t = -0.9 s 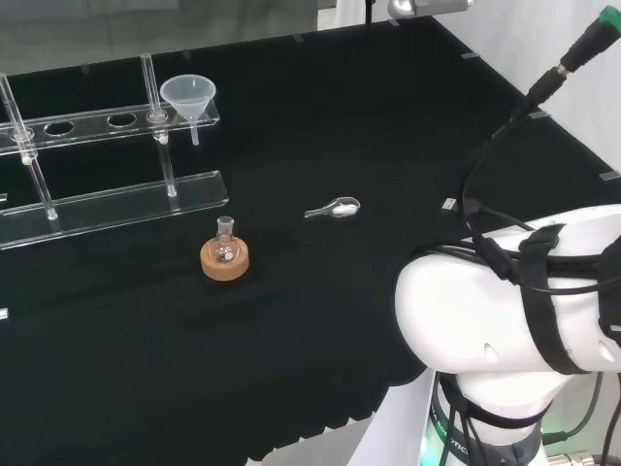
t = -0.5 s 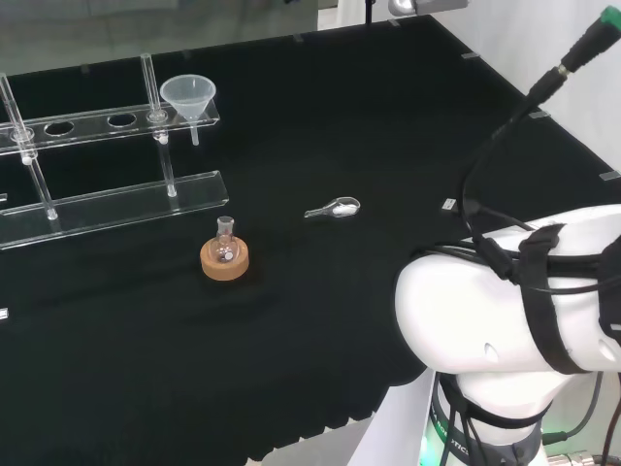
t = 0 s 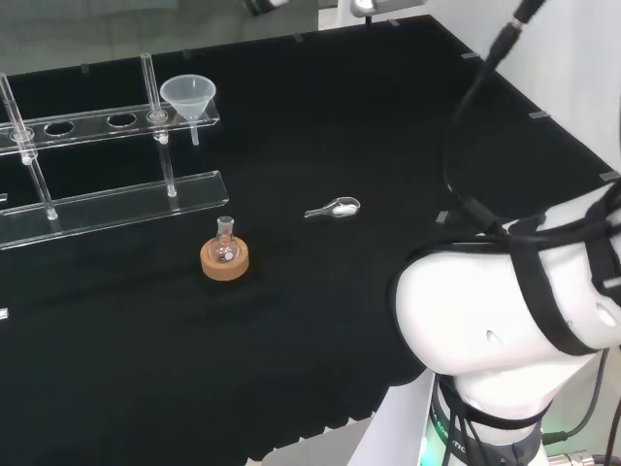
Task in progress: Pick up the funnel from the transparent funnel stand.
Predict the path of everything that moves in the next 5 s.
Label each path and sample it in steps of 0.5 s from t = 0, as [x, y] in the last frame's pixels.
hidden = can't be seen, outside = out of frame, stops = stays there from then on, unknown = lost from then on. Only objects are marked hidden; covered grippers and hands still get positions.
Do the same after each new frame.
robot's hand: outside outside outside [215, 17] [180, 23] [203, 47] [191, 60] [182, 76] [182, 88] [179, 96] [178, 91]

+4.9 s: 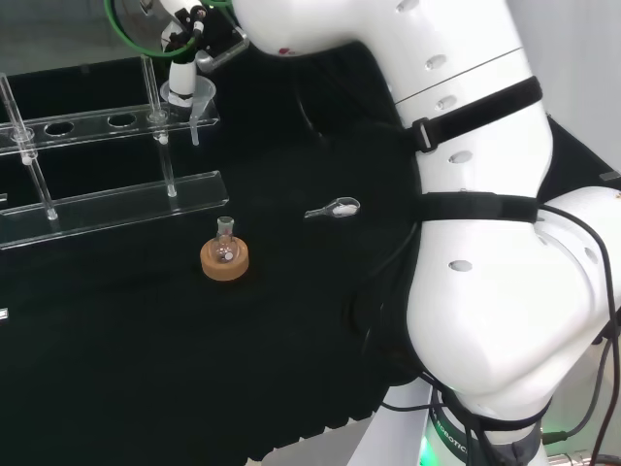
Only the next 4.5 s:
translucent plastic funnel: [189, 100] [189, 101] [189, 104] [190, 102] [191, 99] [191, 93] [192, 78] [195, 66] [207, 76] [203, 79]
robot's hand: [178, 92] [192, 100] [195, 107] [193, 103] [200, 107] [201, 101] [195, 91] [207, 81] [218, 89] [213, 93]

